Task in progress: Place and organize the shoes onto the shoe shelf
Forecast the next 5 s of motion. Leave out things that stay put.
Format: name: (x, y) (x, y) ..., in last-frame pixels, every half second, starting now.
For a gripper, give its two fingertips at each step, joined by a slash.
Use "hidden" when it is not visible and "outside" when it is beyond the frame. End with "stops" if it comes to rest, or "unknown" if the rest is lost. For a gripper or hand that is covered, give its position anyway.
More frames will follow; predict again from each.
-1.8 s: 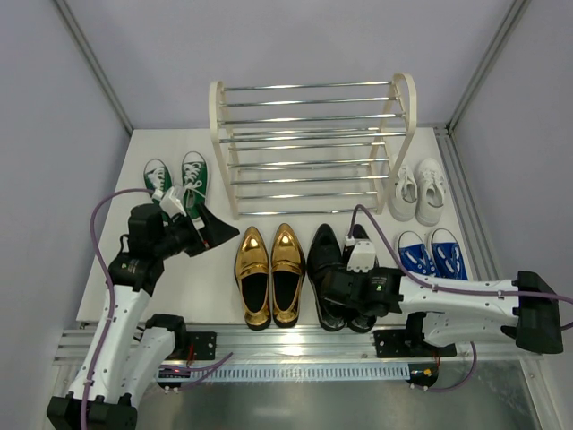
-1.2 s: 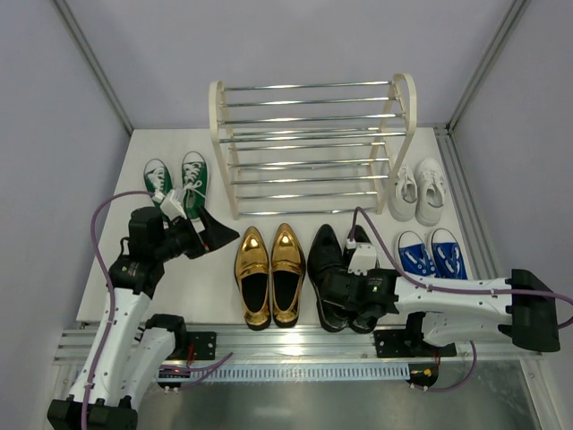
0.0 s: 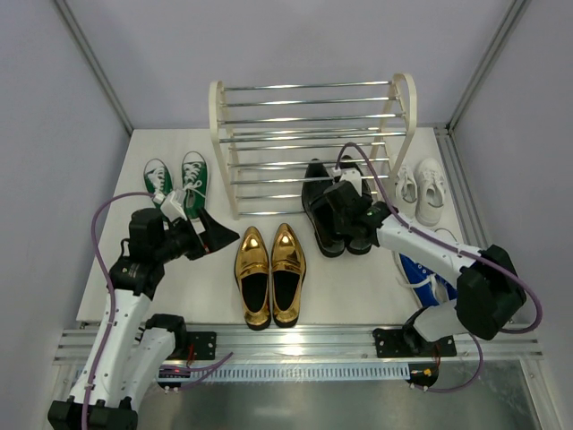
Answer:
cream and chrome shoe rack: (311, 143) (312, 138) (313, 133) stops
black dress shoe: (321, 209) (324, 184) (324, 181) (326, 182) (328, 173) stops
black dress shoe: (355, 205) (356, 182) (355, 179) (356, 178) (359, 170) stops
robot's right gripper: (343, 222)/(344, 222) (346, 197)/(347, 197) (343, 195)/(344, 195) (346, 195)/(347, 195) (348, 189)/(349, 188) (349, 185)/(350, 185) (338, 169)/(356, 167) (352, 162)/(379, 164) (377, 168)/(404, 173) (379, 167)/(393, 168) (386, 157)/(395, 158)

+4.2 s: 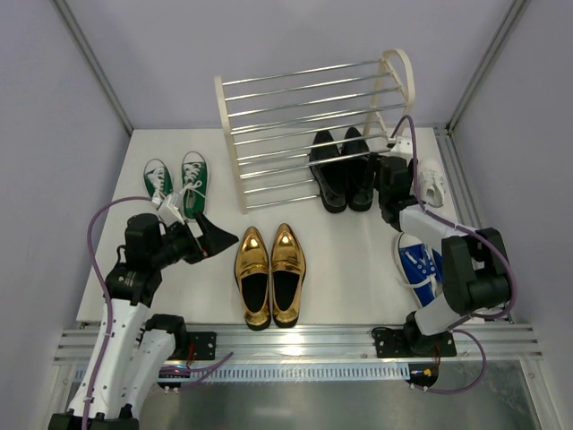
cream and chrome shoe rack: (312, 130) (312, 130) (313, 131) (308, 137) (299, 144) stops
black dress shoe: (329, 171) (329, 171) (329, 172) (325, 179) (318, 188) stops
black dress shoe: (358, 169) (358, 169) (359, 170) (356, 179) (350, 189) stops
gold loafer: (253, 278) (253, 278) (253, 278) (253, 278) (253, 278) (253, 278) (254, 278) (255, 277) (256, 277) (257, 274) (242, 260)
gold loafer: (287, 275) (287, 275) (287, 275) (287, 275) (287, 275) (287, 275) (287, 275) (287, 275) (288, 275) (290, 275) (279, 261)
robot's left gripper: (218, 247)/(237, 238) (217, 247)/(236, 240) (218, 247)/(237, 240) (218, 247)/(237, 240) (206, 255)/(229, 244) (219, 276)/(246, 270) (244, 281)/(276, 279) (258, 281)/(290, 281) (268, 294)/(276, 294) (272, 299)/(273, 299) (260, 280)/(260, 280)
robot's right gripper: (374, 170)/(398, 174) (378, 160)/(401, 162) (389, 157)/(391, 157) (388, 170)/(391, 170) (373, 185)/(398, 190) (374, 192)/(405, 203) (367, 210)/(400, 219) (366, 223)/(399, 231) (369, 225)/(402, 234) stops

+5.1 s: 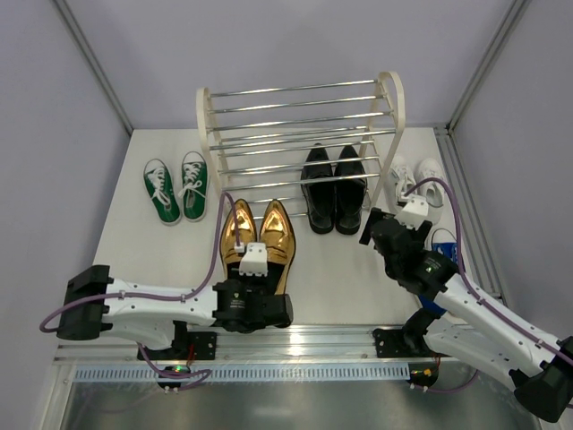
gold loafer: (238, 252) (251, 244) (246, 226) (250, 219) (250, 204) (247, 198) (249, 194) (248, 187) stops
gold loafer: (276, 253) (286, 245) (281, 227) (281, 219) (281, 203) (277, 198) (280, 193) (278, 187) stops
robot's left gripper: (257, 275)/(257, 275) (265, 263)/(266, 263) (264, 243)/(265, 243) (264, 228)/(265, 228) (263, 213)/(264, 213) (261, 207)/(261, 207) (264, 199)/(264, 199) (263, 191)/(263, 191) (264, 190)/(265, 190) (252, 181)/(275, 181) (236, 175)/(269, 171)

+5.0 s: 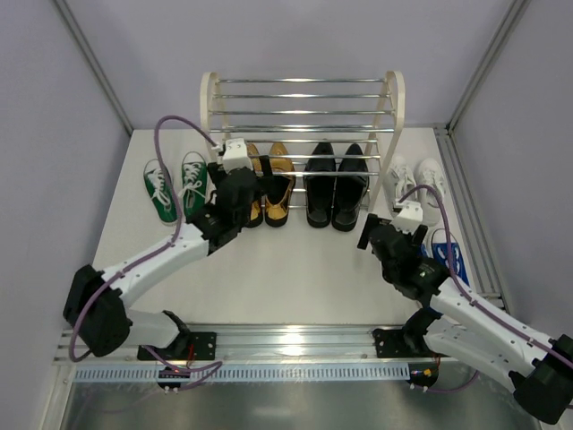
white sneaker: (401, 189) (401, 189) (401, 189) (401, 189) (407, 188) (429, 169) (411, 198) (374, 235) (339, 256) (296, 273) (271, 294)
white sneaker: (430, 192) (430, 192) (430, 192) (432, 194) (440, 198) (467, 183) (452, 203) (409, 228) (367, 244) (327, 260) (308, 287)
robot's left gripper: (234, 175)/(267, 170) (230, 213)/(260, 209) (224, 232)/(253, 228) (216, 239)/(245, 235) (211, 242)/(240, 237) (208, 243)/(238, 237) (204, 242)/(233, 236) (201, 239)/(231, 232) (204, 239)/(233, 233) (187, 240)/(215, 233) (218, 269)/(241, 264)
robot's right gripper: (369, 231)/(401, 238) (421, 218)/(448, 239) (417, 183)/(444, 197) (412, 199)/(424, 205) (418, 212)/(419, 213) (446, 196)/(446, 196) (425, 229)/(426, 229) (394, 258)/(395, 258) (351, 277)/(352, 277) (321, 280)/(322, 280) (297, 311)/(300, 311)

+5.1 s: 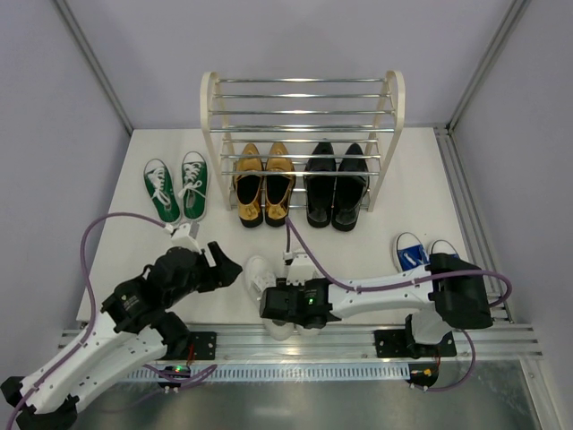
white sneaker: (268, 297) (266, 297) (266, 297) (276, 299) (277, 299) (277, 299) (277, 299) (276, 298) (283, 288) (305, 231) (316, 185)
white sneaker: (305, 292) (304, 292) (304, 292) (304, 292) (305, 292) (305, 292) (305, 292) (304, 291) (312, 275) (336, 222) (349, 178)
robot's left gripper: (220, 273)/(241, 268) (235, 278)/(235, 278) (241, 288)/(241, 288) (259, 291)/(259, 291) (257, 281)/(257, 281) (235, 271)/(236, 271) (216, 270)/(227, 267) (212, 270)/(226, 266) (201, 269)/(225, 261) (191, 266)/(220, 257) (185, 266)/(213, 256)
robot's right gripper: (282, 309)/(297, 308) (314, 281)/(314, 281) (344, 288)/(344, 288) (320, 292)/(320, 292) (324, 270)/(350, 272) (283, 292)/(309, 283) (280, 313)/(302, 303) (289, 314)/(296, 311) (306, 307)/(307, 307) (329, 240)/(330, 239) (342, 193)/(343, 193)

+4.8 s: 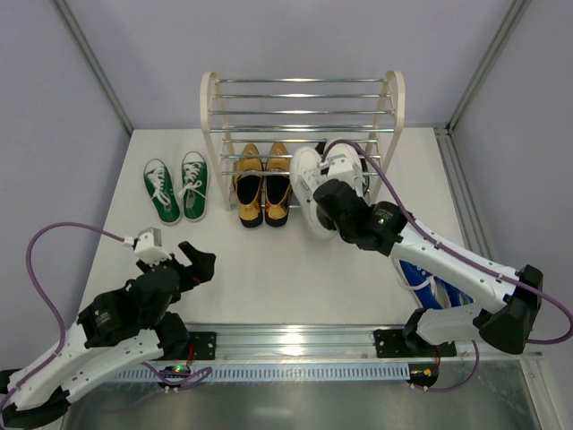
white sneaker: (312, 193) (323, 168) (322, 150) (321, 142) (321, 147) stops
white sneaker: (346, 185) (355, 162) (356, 146) (355, 140) (353, 145) stops
robot's left gripper: (186, 266)/(214, 256) (185, 266)/(213, 257) (184, 266)/(212, 256) (183, 267)/(211, 257) (182, 266)/(210, 256) (189, 263)/(219, 254) (208, 253)/(240, 248) (161, 221)/(191, 205) (157, 203)/(186, 193) (167, 197)/(193, 191) (177, 199)/(196, 195)
robot's right gripper: (335, 209)/(336, 208) (344, 179)/(345, 179) (341, 166)/(342, 166) (339, 157)/(340, 157) (332, 139)/(359, 139) (348, 187)/(381, 188) (383, 244)/(415, 257) (355, 254)/(384, 261) (343, 254)/(371, 258) stops

